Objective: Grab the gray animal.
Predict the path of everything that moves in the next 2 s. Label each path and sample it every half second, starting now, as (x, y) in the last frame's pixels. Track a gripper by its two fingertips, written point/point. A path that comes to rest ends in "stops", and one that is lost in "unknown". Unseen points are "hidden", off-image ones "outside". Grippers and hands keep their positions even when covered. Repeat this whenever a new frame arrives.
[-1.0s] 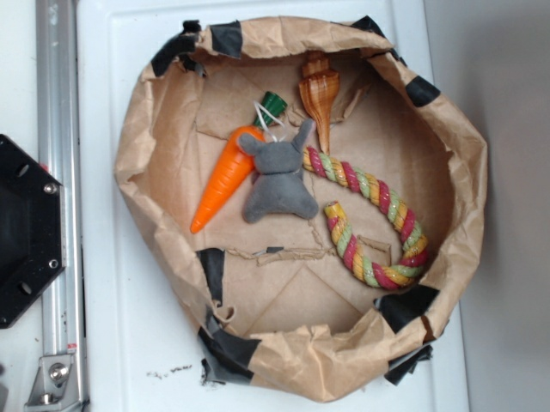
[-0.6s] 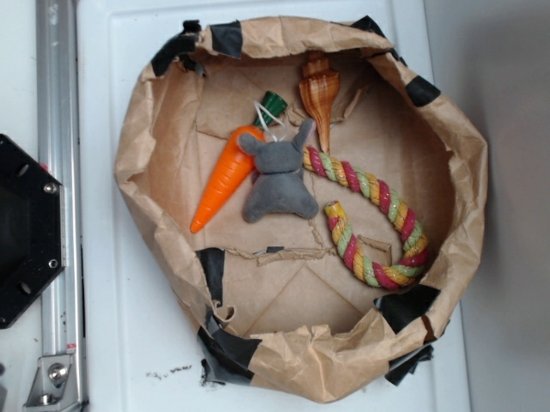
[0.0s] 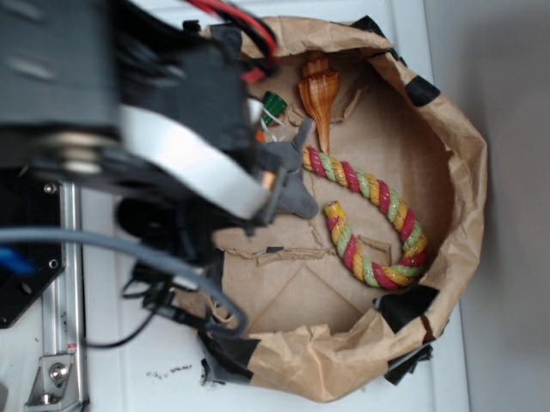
robot's right gripper: (229, 165)/(191, 274) (290, 156)/(242, 222) (312, 137)/(266, 206) (304, 133)/(249, 202) (304, 151)/(254, 207)

